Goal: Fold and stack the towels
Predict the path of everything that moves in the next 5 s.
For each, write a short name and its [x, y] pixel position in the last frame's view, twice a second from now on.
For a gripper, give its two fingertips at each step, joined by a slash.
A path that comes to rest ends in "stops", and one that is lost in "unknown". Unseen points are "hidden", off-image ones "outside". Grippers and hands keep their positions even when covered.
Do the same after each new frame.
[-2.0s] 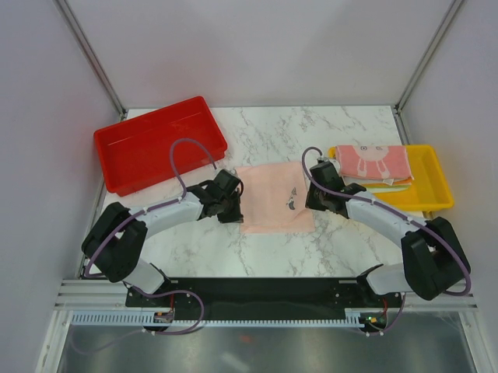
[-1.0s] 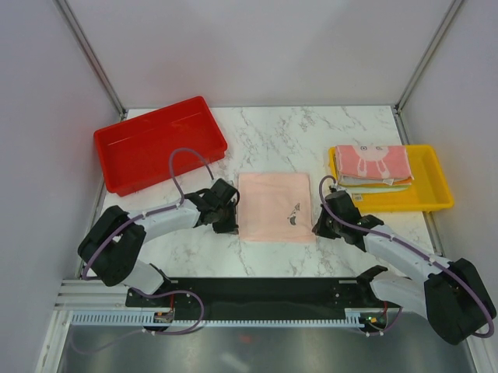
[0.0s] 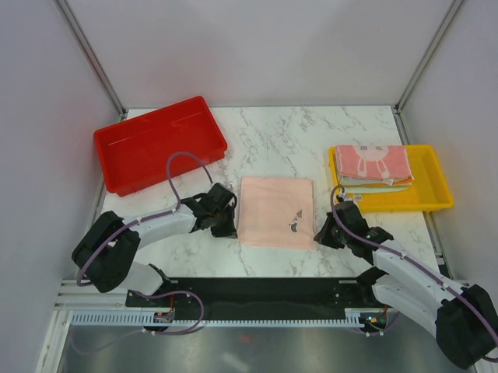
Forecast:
light pink towel: [277, 212] [279, 216] [280, 219] [276, 208] [270, 189] [277, 201] [276, 198] [275, 197] [275, 197] [275, 194] [273, 185]
robot's left gripper: [236, 235]/[236, 235] [241, 246]/[241, 246] [239, 244]/[239, 244] [232, 228]/[232, 228] [233, 200]/[233, 200] [238, 226]/[238, 226] [231, 219]/[237, 217] [240, 154]/[251, 153] [242, 167]/[252, 167] [247, 161]/[247, 161] [246, 151]/[246, 151]
robot's right gripper: [315, 238]/[315, 238] [319, 249]/[319, 249] [317, 247]/[317, 247] [312, 231]/[312, 231] [307, 197]/[307, 197] [311, 234]/[311, 234] [308, 226]/[312, 228] [305, 174]/[313, 175] [306, 179]/[314, 180] [310, 174]/[310, 174] [312, 167]/[312, 167]

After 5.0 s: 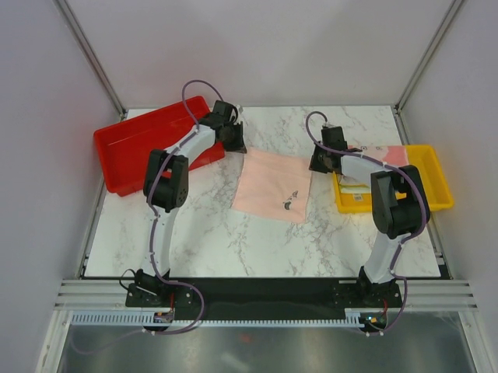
light pink towel: [273, 185] [275, 184] [275, 185] [265, 199] [264, 209] [263, 213] [263, 213] [263, 213] [264, 212] [268, 210] [271, 207]
robot's left gripper: [246, 152]/[246, 152] [242, 145]/[255, 144] [254, 186]/[264, 187] [235, 211]/[247, 211] [249, 162]/[264, 164] [238, 161]/[248, 166] [242, 170]/[249, 175] [238, 169]/[246, 175] [239, 170]/[245, 174] [247, 159]/[247, 159] [243, 167]/[243, 167]
robot's right gripper: [312, 168]/[312, 168] [311, 162]/[317, 163] [303, 178]/[303, 178] [298, 213]/[299, 213] [282, 183]/[298, 179] [293, 186]/[305, 182] [294, 190]/[302, 188] [299, 192]/[300, 192] [300, 192]/[302, 191] [308, 178]/[308, 178] [312, 180]/[312, 180]

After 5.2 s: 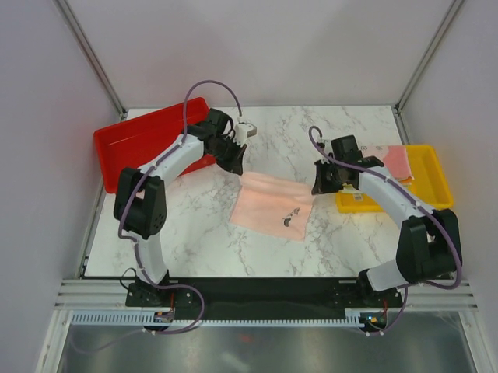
light pink towel: [273, 205] [271, 214] [271, 219] [271, 219] [271, 219] [272, 219] [273, 219] [270, 220] [269, 221] [276, 213] [307, 183]
robot's left gripper: [241, 173]/[241, 173] [230, 208]/[230, 208] [226, 215]/[231, 218] [235, 204]/[241, 205] [238, 191]/[245, 191] [242, 222]/[249, 223] [234, 227]/[242, 227] [246, 196]/[254, 196] [240, 202]/[247, 201] [233, 204]/[240, 202] [226, 177]/[237, 175]
robot's right gripper: [314, 192]/[314, 192] [305, 223]/[305, 223] [302, 233]/[308, 234] [296, 223]/[301, 224] [301, 233]/[306, 235] [298, 227]/[303, 229] [300, 234]/[306, 238] [300, 223]/[317, 229] [288, 218]/[301, 222] [299, 209]/[299, 209] [323, 169]/[323, 169]

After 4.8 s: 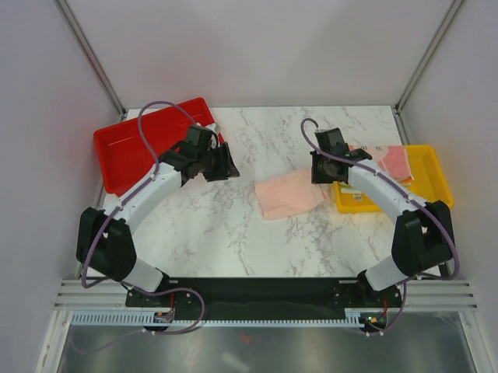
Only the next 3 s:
light pink towel: [291, 194] [338, 161] [354, 152] [364, 153] [367, 155] [368, 157] [367, 160]
robot's left gripper: [228, 177]/[239, 175] [224, 185]/[235, 183] [223, 188]/[234, 187] [223, 185]/[234, 183] [225, 178]/[237, 177] [227, 171]/[238, 170] [226, 169]/[237, 168]
robot's right gripper: [314, 181]/[314, 181] [353, 147]/[353, 147] [377, 133]/[377, 133] [392, 141]/[392, 141] [394, 151]/[400, 153] [385, 135]/[400, 140] [343, 155]/[353, 159]

